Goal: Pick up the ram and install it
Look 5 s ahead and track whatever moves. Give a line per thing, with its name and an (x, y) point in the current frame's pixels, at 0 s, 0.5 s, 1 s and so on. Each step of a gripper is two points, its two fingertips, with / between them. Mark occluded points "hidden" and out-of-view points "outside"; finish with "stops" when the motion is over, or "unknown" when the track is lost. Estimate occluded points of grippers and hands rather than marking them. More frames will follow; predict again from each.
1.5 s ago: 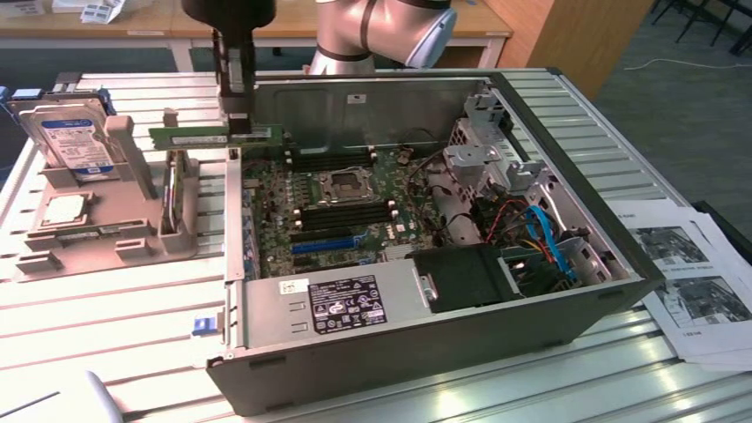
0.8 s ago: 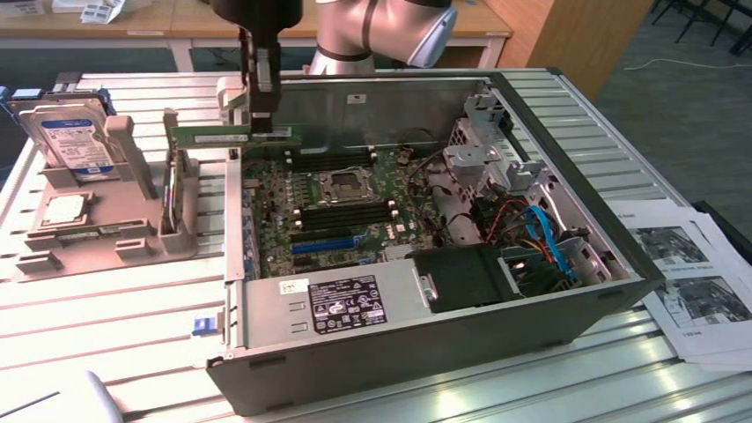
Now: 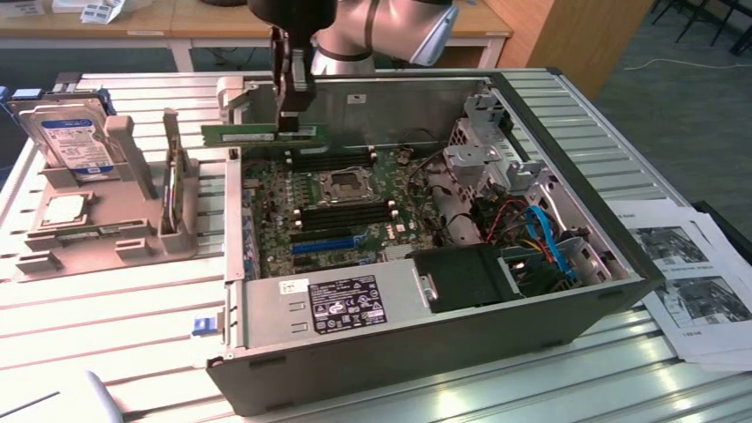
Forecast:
green RAM stick: (264, 136) (280, 136) (296, 135) (312, 134) (321, 133) (327, 133) (332, 135) stops
black robot gripper: (288, 132)/(288, 127) (304, 131)/(304, 127) (320, 131)/(320, 126) (336, 130)/(336, 126) (346, 130)/(346, 125) (352, 130)/(352, 125) (355, 130)/(355, 126) stops

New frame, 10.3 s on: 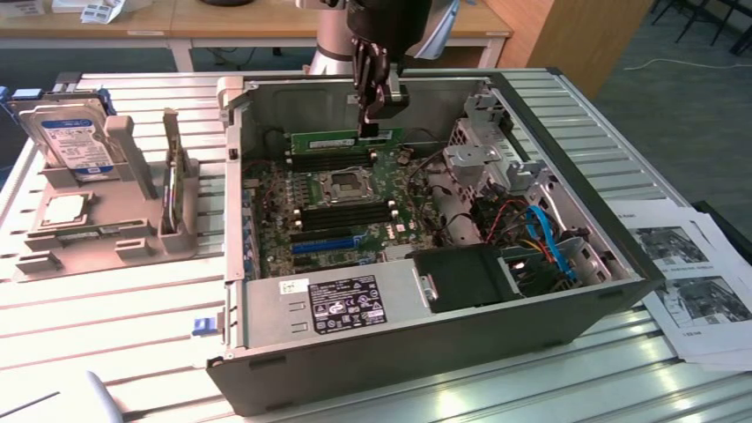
green RAM stick: (345, 142) (345, 143) (345, 147) (344, 150) (344, 153) (344, 155) (344, 157) (344, 161) (343, 165) (343, 168) (343, 172)
black robot gripper: (369, 137)/(369, 133) (369, 139)/(369, 134) (369, 142)/(369, 137) (368, 146)/(368, 141) (367, 147)/(367, 143) (367, 150)/(367, 146) (367, 153)/(367, 148) (366, 156)/(366, 151) (365, 159)/(365, 154) (365, 163)/(365, 158) (365, 166)/(365, 161)

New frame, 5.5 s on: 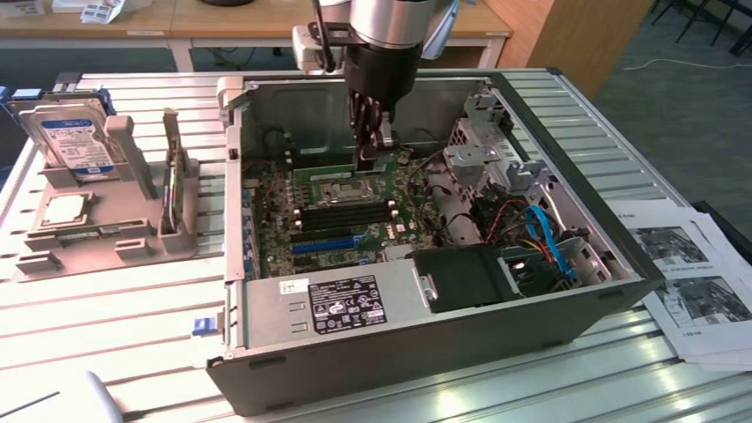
green RAM stick: (343, 176) (343, 180) (343, 183) (343, 187) (343, 190) (343, 193) (343, 195) (343, 198) stops
black robot gripper: (364, 170)/(364, 166) (364, 174)/(364, 169) (363, 178)/(363, 173) (363, 181)/(363, 176) (362, 184)/(362, 179) (362, 187)/(362, 182) (362, 189)/(362, 184) (361, 192)/(361, 187) stops

